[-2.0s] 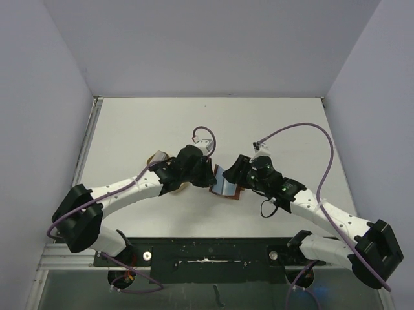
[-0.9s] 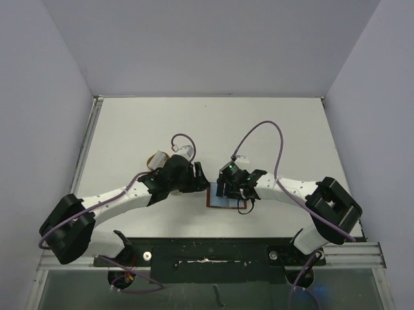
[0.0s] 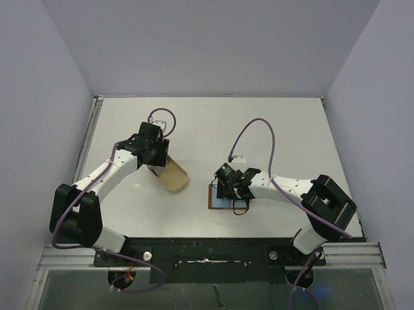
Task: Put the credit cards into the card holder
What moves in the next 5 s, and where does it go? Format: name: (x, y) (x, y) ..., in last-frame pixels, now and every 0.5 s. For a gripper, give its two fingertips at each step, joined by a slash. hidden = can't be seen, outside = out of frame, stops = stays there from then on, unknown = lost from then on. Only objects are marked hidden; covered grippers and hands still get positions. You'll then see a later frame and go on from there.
silver credit card: (158, 166) (158, 166) (158, 166) (157, 165) (157, 165) (157, 165) (157, 165) (157, 164) (163, 164) (182, 170) (200, 176)
robot's left gripper: (151, 159)/(162, 161) (147, 160)/(158, 164) (148, 160)/(159, 164) (151, 160)/(157, 162) (153, 160)/(156, 161) (151, 160)/(158, 163) (155, 161)/(157, 161) (157, 159)/(157, 159) (162, 156)/(162, 156) (171, 161)/(171, 161) (191, 173)/(191, 173)
robot's right gripper: (222, 195)/(237, 196) (222, 194)/(236, 195) (222, 194)/(236, 195) (222, 195)/(236, 196) (222, 195)/(236, 196) (222, 195)/(236, 196) (222, 195)/(236, 196) (222, 194)/(236, 196) (222, 191)/(236, 192) (229, 193)/(239, 193) (240, 193)/(245, 194)

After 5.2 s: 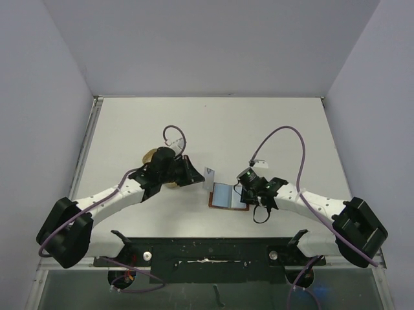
silver credit card: (209, 179) (217, 187) (224, 194) (225, 196) (226, 196) (228, 196) (231, 196) (232, 198) stops
robot's left gripper: (205, 178)/(205, 178) (217, 186)/(217, 186) (221, 193)/(221, 193) (222, 195)/(222, 195) (222, 196)/(222, 196) (224, 192)/(224, 192) (226, 197)/(226, 197) (227, 198)/(227, 198) (226, 196)/(228, 196) (226, 197)/(229, 196) (230, 194)/(234, 194)

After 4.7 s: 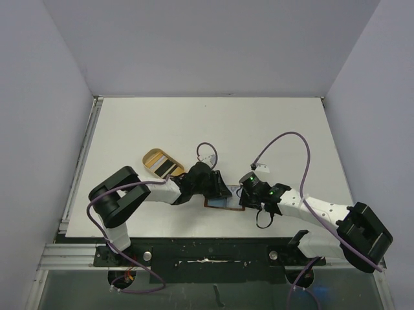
robot's left gripper: (228, 195)/(231, 194) (231, 194)/(234, 193) (223, 179)/(228, 179) (170, 158)/(178, 158) (162, 167)/(173, 169) (162, 169)/(172, 172) (165, 168)/(167, 169) (164, 167)/(164, 167) (159, 164)/(172, 168) (158, 168)/(170, 173) (158, 166)/(162, 168)

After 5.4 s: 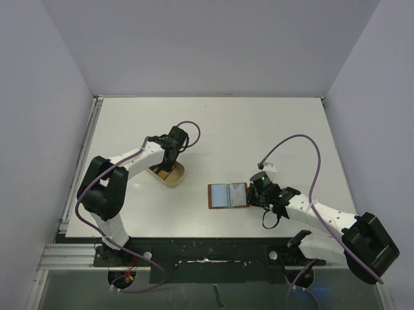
robot's left gripper: (159, 166)/(162, 168) (165, 170)/(165, 170) (161, 166)/(172, 171) (158, 166)/(170, 172) (154, 164)/(162, 168) (157, 164)/(166, 168) (170, 168)/(178, 169) (188, 172)/(193, 172) (175, 151)/(184, 150) (120, 148)/(127, 143) (135, 158)/(139, 154)
robot's right gripper: (248, 198)/(251, 198) (247, 198)/(251, 199) (247, 198)/(251, 198) (246, 196)/(250, 196) (247, 195)/(250, 196) (247, 195)/(250, 196) (246, 191)/(250, 192) (245, 187)/(249, 188) (229, 177)/(238, 179) (197, 164)/(203, 164) (184, 162)/(187, 162)

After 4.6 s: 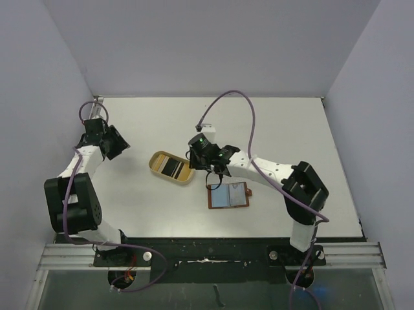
robot's left gripper: (122, 151)/(129, 146) (136, 159)/(140, 155) (141, 169)/(144, 165) (147, 166)/(150, 163) (149, 165)/(151, 162) (150, 165)/(152, 162) (149, 162)/(152, 159) (145, 156)/(149, 153) (146, 161)/(153, 157) (151, 162)/(158, 158) (152, 158)/(159, 156)
robot's right gripper: (191, 162)/(196, 162) (186, 164)/(188, 164) (189, 167)/(191, 166) (183, 165)/(185, 165) (176, 164)/(178, 163) (172, 160)/(174, 160) (172, 157)/(173, 158) (173, 159)/(175, 159) (170, 159)/(172, 160) (171, 160)/(172, 161) (173, 163)/(175, 164)

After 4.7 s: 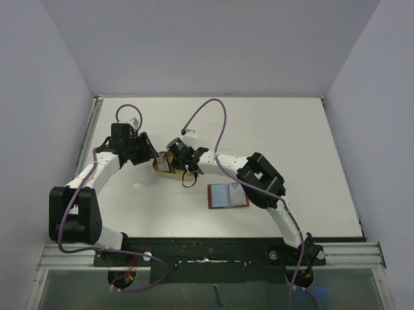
robot's left gripper: (151, 158)/(158, 155) (151, 160)/(159, 157) (143, 162)/(145, 161) (152, 168)/(153, 167) (148, 166)/(152, 164) (145, 150)/(151, 148) (154, 152)/(162, 150) (157, 151)/(167, 150) (160, 155)/(169, 155) (158, 154)/(166, 155) (158, 156)/(166, 158)
robot's right gripper: (173, 163)/(175, 163) (173, 163)/(174, 164) (173, 164)/(174, 164) (170, 164)/(171, 164) (169, 163)/(170, 163) (172, 164)/(173, 164) (174, 165)/(175, 165) (179, 160)/(181, 160) (200, 157)/(204, 157) (205, 157)/(209, 158) (205, 157)/(210, 158)

